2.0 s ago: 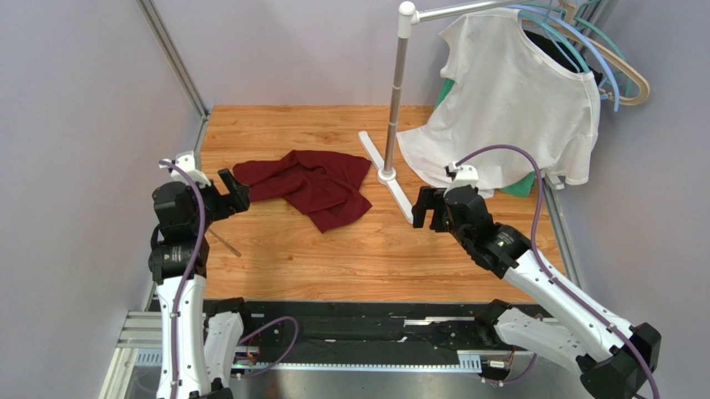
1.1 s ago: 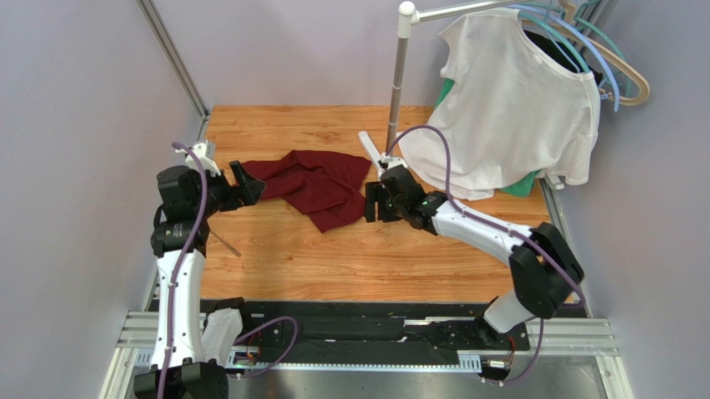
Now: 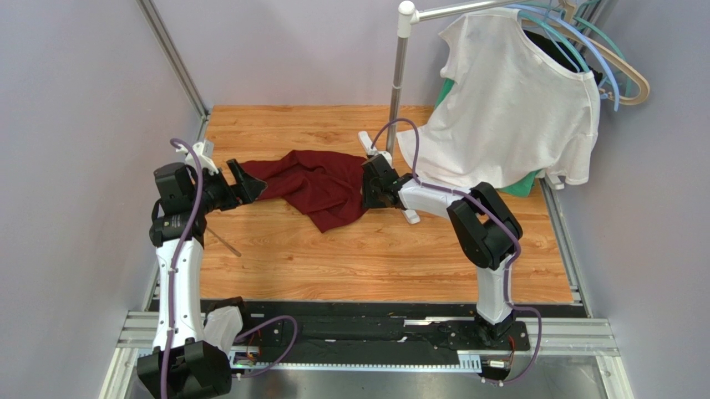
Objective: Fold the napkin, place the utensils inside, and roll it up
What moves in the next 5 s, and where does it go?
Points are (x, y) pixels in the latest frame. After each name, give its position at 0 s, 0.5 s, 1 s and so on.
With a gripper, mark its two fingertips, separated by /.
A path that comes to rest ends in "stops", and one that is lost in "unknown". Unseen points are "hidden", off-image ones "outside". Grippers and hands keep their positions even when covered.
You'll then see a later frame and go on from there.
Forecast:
dark red napkin: (314, 186) (314, 186) (321, 191) (324, 196) (324, 197) (324, 197) (321, 196) (315, 193) (304, 193) (302, 205) (302, 204)
robot's left gripper: (241, 190)/(264, 184) (241, 190)/(264, 184) (239, 196)/(264, 188) (241, 204)/(262, 195) (245, 213)/(264, 206) (256, 207)/(256, 207) (252, 180)/(252, 180) (247, 160)/(247, 160) (232, 124)/(232, 124) (231, 117)/(231, 117) (238, 120)/(238, 120)
robot's right gripper: (365, 203)/(374, 202) (368, 203)/(368, 203) (381, 207)/(381, 207) (384, 229)/(384, 229) (380, 234)/(380, 234) (378, 234)/(379, 234) (374, 238)/(389, 236) (375, 234)/(375, 234) (361, 261)/(362, 261) (362, 298)/(377, 278) (331, 199)/(351, 189)

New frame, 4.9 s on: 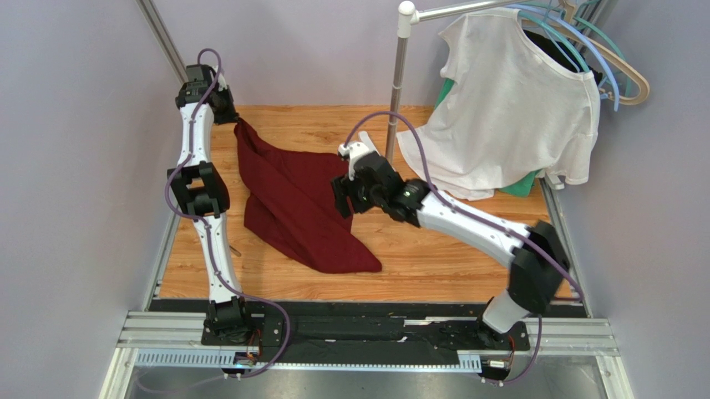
robot's left gripper: (238, 120)/(238, 120) (231, 128)/(250, 121) (232, 162)/(256, 151) (251, 213)/(270, 202) (260, 213)/(260, 213) (238, 211)/(238, 211) (216, 238)/(240, 219) (228, 221)/(252, 204) (257, 221)/(284, 211) (256, 238)/(278, 224) (252, 257)/(271, 239)
robot's right gripper: (337, 207)/(357, 196) (326, 205)/(343, 200) (345, 189)/(363, 187) (350, 189)/(368, 186) (340, 202)/(358, 197) (351, 196)/(369, 192) (353, 192)/(371, 188) (353, 202)/(371, 196) (381, 251)/(400, 247) (379, 259)/(398, 255) (371, 253)/(390, 249)

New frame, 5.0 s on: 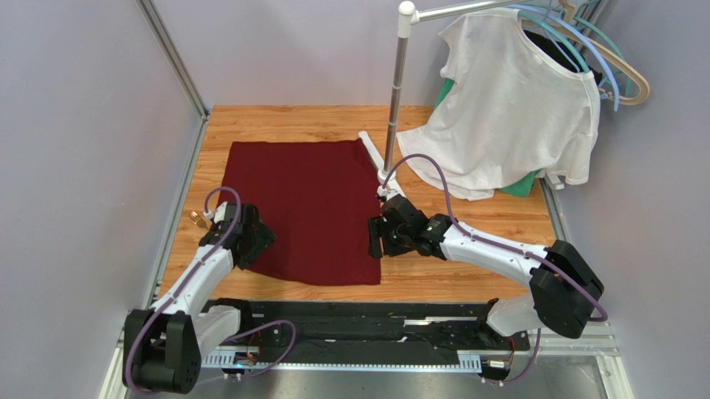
robot's left gripper: (251, 258)/(270, 240) (241, 272)/(259, 251) (220, 251)/(239, 229) (247, 261)/(269, 242) (239, 272)/(255, 247) (219, 270)/(237, 244) (320, 228)/(340, 234) (384, 258)/(394, 270) (378, 268)/(386, 278) (375, 279)/(382, 287) (376, 278)/(381, 284)
robot's right gripper: (370, 252)/(389, 248) (353, 243)/(371, 238) (363, 249)/(381, 244) (368, 256)/(386, 252) (367, 256)/(386, 252) (368, 255)/(387, 252) (405, 239)/(425, 241) (434, 228)/(454, 234) stops

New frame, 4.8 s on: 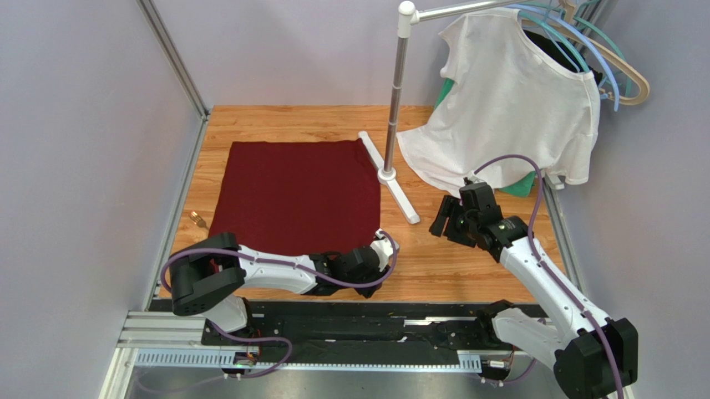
dark red napkin: (295, 215) (297, 214) (290, 215) (284, 215) (280, 216) (278, 217) (276, 213) (271, 207) (269, 200) (266, 195) (264, 192)
robot's left gripper: (374, 278)/(381, 285) (381, 275)/(383, 276) (364, 281)/(364, 281) (339, 290)/(339, 290) (322, 292)/(322, 292) (319, 286)/(319, 286) (300, 251)/(300, 251) (293, 214)/(293, 214) (287, 176)/(287, 176) (276, 150)/(276, 150) (264, 138)/(264, 138)

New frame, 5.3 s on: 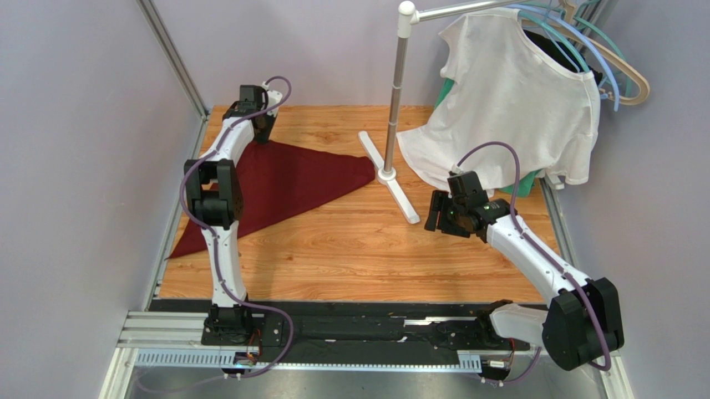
robot's left gripper: (262, 139)/(262, 139) (247, 135)/(247, 135) (247, 133)/(247, 133) (244, 131)/(244, 131) (245, 130)/(245, 130) (244, 129)/(244, 129) (242, 130)/(243, 130) (231, 115)/(253, 119) (246, 141)/(265, 138) (252, 138)/(273, 134) (256, 146)/(277, 143)
robot's right gripper: (427, 227)/(447, 230) (427, 227)/(447, 231) (427, 228)/(447, 232) (426, 230)/(446, 234) (425, 231)/(445, 235) (425, 232)/(444, 236) (423, 233)/(443, 237) (416, 231)/(436, 235) (336, 204)/(351, 207) (311, 192)/(320, 199) (311, 194)/(318, 201)

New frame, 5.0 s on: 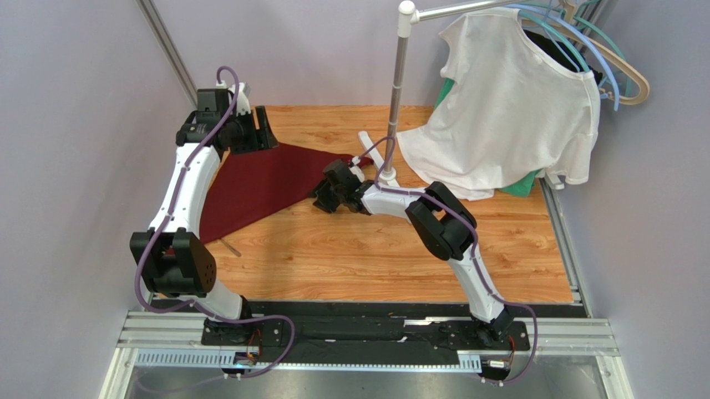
dark red napkin: (261, 185) (261, 185) (261, 185) (261, 185) (264, 193) (274, 217) stops
robot's left gripper: (256, 146)/(277, 143) (253, 144)/(273, 139) (253, 143)/(272, 138) (251, 142)/(269, 135) (252, 143)/(269, 136) (250, 143)/(267, 136) (251, 147)/(269, 141) (282, 166)/(300, 163) (271, 158)/(283, 157) (279, 153)/(287, 155) (280, 152)/(286, 153)
robot's right gripper: (310, 193)/(317, 201) (310, 190)/(314, 198) (310, 190)/(312, 194) (309, 194)/(309, 194) (307, 210)/(307, 210) (302, 246)/(304, 250) (331, 231)/(351, 238) (371, 228)/(387, 224) (371, 238)/(385, 232) (372, 245)/(386, 239) (372, 246)/(386, 242)

